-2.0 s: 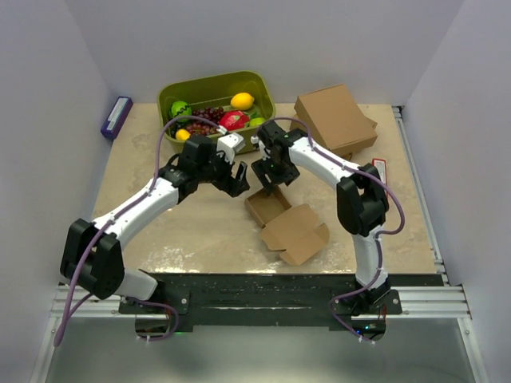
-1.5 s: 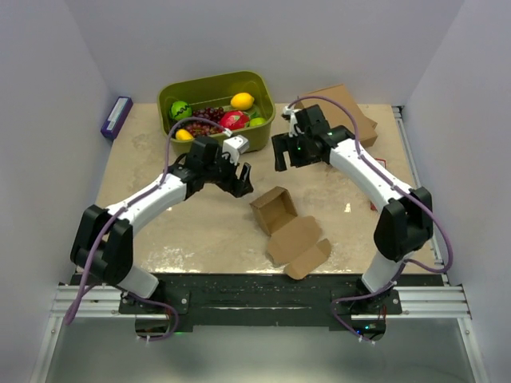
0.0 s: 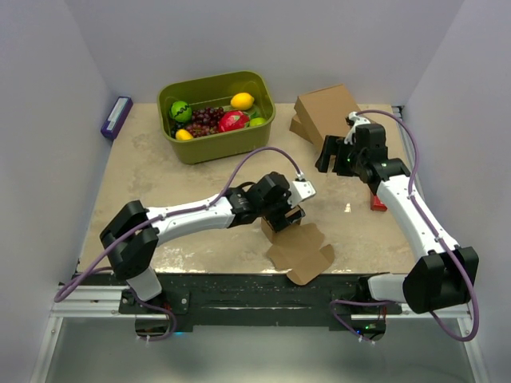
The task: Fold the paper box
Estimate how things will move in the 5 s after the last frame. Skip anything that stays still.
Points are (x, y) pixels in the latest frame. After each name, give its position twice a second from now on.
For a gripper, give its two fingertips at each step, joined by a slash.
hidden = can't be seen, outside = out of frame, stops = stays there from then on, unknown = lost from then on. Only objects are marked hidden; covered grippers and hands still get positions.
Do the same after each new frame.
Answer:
small brown paper box: (292, 242) (292, 241) (289, 233) (280, 216) (280, 217) (280, 217) (278, 212) (281, 190) (271, 181) (264, 191) (261, 201)
robot's left gripper: (277, 198)/(289, 220) (272, 203)/(281, 217) (254, 198)/(258, 203) (238, 199)/(243, 202) (239, 200)/(244, 203) (240, 200)/(247, 205) (243, 193)/(259, 205) (231, 155)/(251, 171) (247, 136)/(256, 160) (248, 153)/(255, 175) (254, 163)/(258, 182)
robot's right gripper: (317, 164)/(341, 167) (317, 164)/(341, 167) (324, 167)/(347, 170) (314, 194)/(334, 197) (313, 213)/(331, 217) (307, 226)/(322, 230) (309, 215)/(309, 216) (306, 181)/(307, 181) (286, 169)/(286, 169) (280, 177)/(280, 177) (279, 186)/(279, 186)

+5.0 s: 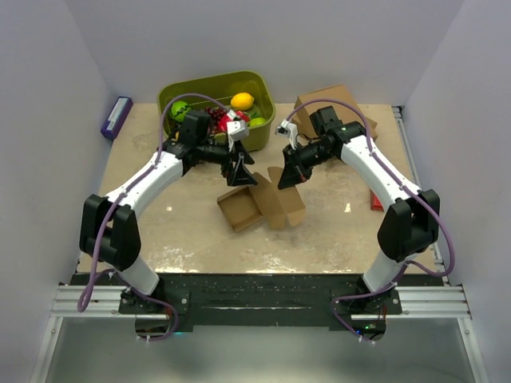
robot's left gripper: (254, 163)/(258, 182) (262, 179)/(263, 184) (267, 188)/(267, 188) (264, 186)/(264, 186) (253, 165)/(253, 165) (245, 176)/(245, 176) (250, 176)/(250, 176) stops
robot's right gripper: (279, 186)/(279, 186) (279, 191)/(279, 191) (280, 192)/(280, 192) (289, 176)/(297, 170) (296, 184)/(310, 178) (281, 194)/(296, 189) (283, 193)/(294, 188) (284, 196)/(295, 191) (287, 190)/(290, 189) (288, 194)/(292, 191) (288, 193)/(288, 193)

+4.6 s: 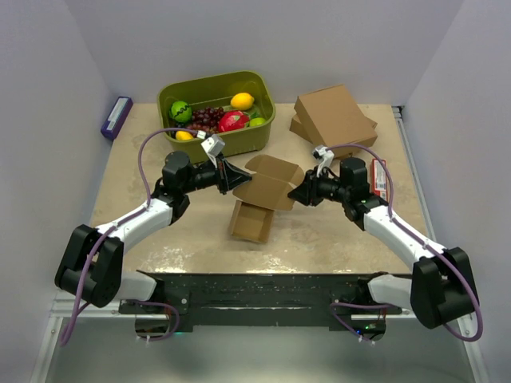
small brown paper box: (263, 197) (267, 194) (271, 191) (275, 184) (276, 177) (275, 174) (275, 178) (273, 183) (271, 192) (271, 199) (270, 206)
robot's left gripper: (251, 176)/(251, 176) (253, 175)/(254, 176) (250, 181)/(253, 184) (259, 178)/(259, 178) (259, 165)/(259, 165) (261, 165)/(261, 165) (262, 168)/(262, 168) (262, 173)/(262, 173) (260, 185)/(260, 185) (263, 191)/(263, 192) (258, 200)/(261, 202)
robot's right gripper: (288, 194)/(291, 192) (291, 190)/(291, 189) (295, 184)/(295, 184) (299, 179)/(299, 179) (294, 169)/(294, 169) (293, 169)/(293, 169) (292, 172)/(292, 172) (291, 175)/(291, 175) (287, 188)/(287, 188) (276, 200)/(295, 201) (283, 203)/(305, 202)

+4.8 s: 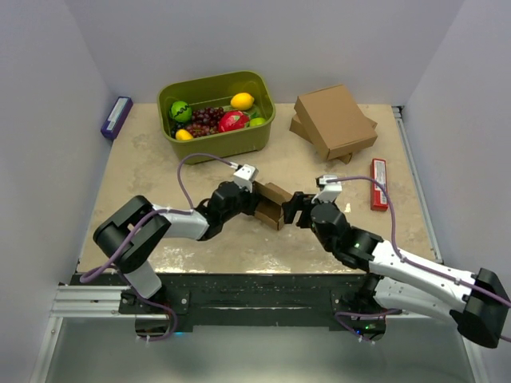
small brown paper box: (271, 205) (267, 207) (263, 209) (259, 209) (258, 210) (258, 211) (257, 212) (256, 214) (254, 215) (252, 217) (251, 218)
robot's left gripper: (261, 197)/(261, 197) (251, 201)/(261, 206) (241, 206)/(255, 213) (230, 204)/(245, 212) (226, 186)/(240, 193) (248, 179)/(260, 185) (249, 185)/(259, 190) (247, 190)/(256, 194) (244, 202)/(253, 206) (248, 195)/(255, 199) (249, 207)/(255, 209)
robot's right gripper: (283, 204)/(305, 203) (272, 195)/(293, 194) (262, 195)/(284, 193) (255, 193)/(275, 192) (250, 197)/(270, 195) (251, 198)/(270, 197) (249, 203)/(268, 201) (249, 205)/(268, 203) (249, 213)/(268, 211) (253, 209)/(266, 208) (253, 215)/(262, 214)

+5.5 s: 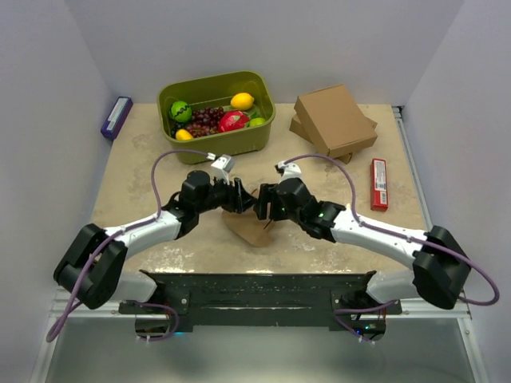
small brown paper box: (252, 219) (252, 219) (253, 219) (253, 219) (254, 221) (259, 222) (264, 220) stops
robot's left gripper: (247, 195)/(258, 200) (237, 187)/(252, 193) (228, 177)/(245, 182) (226, 174)/(243, 182) (227, 178)/(243, 185) (228, 183)/(244, 189) (237, 194)/(253, 199) (248, 200)/(264, 206) (252, 198)/(268, 203) (254, 197)/(271, 203) (256, 199)/(272, 207)
robot's right gripper: (255, 207)/(274, 205) (270, 209)/(289, 213) (267, 211)/(283, 219) (269, 219)/(278, 225) (273, 220)/(277, 223) (279, 223)/(281, 225) (280, 225)/(282, 227) (282, 229)/(284, 231) stops

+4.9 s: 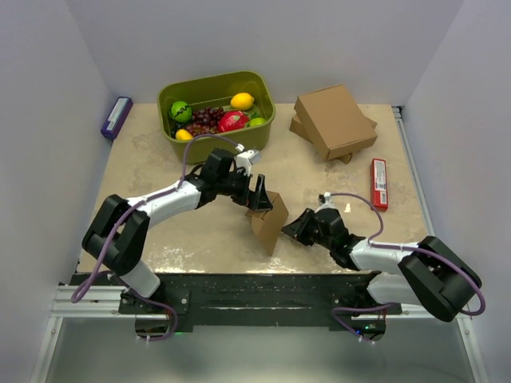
small brown paper box: (267, 221) (266, 221) (260, 220) (251, 216) (253, 216) (254, 216) hidden hidden (259, 209) stops
robot's left gripper: (255, 199)/(272, 207) (260, 201)/(271, 207) (251, 200)/(261, 202) (244, 202)/(251, 198) (240, 213)/(245, 203) (240, 213)/(244, 202) (239, 213)/(243, 203) (229, 205)/(234, 194) (211, 183)/(223, 184) (215, 191)/(227, 197) (217, 193)/(228, 199)
robot's right gripper: (282, 229)/(284, 230) (283, 224)/(288, 227) (275, 210)/(293, 206) (242, 238)/(263, 217) (235, 244)/(254, 222) (245, 236)/(263, 218) (252, 230)/(262, 218) (260, 227)/(270, 214) (263, 221)/(272, 208) (262, 225)/(272, 210) (256, 216)/(271, 194)

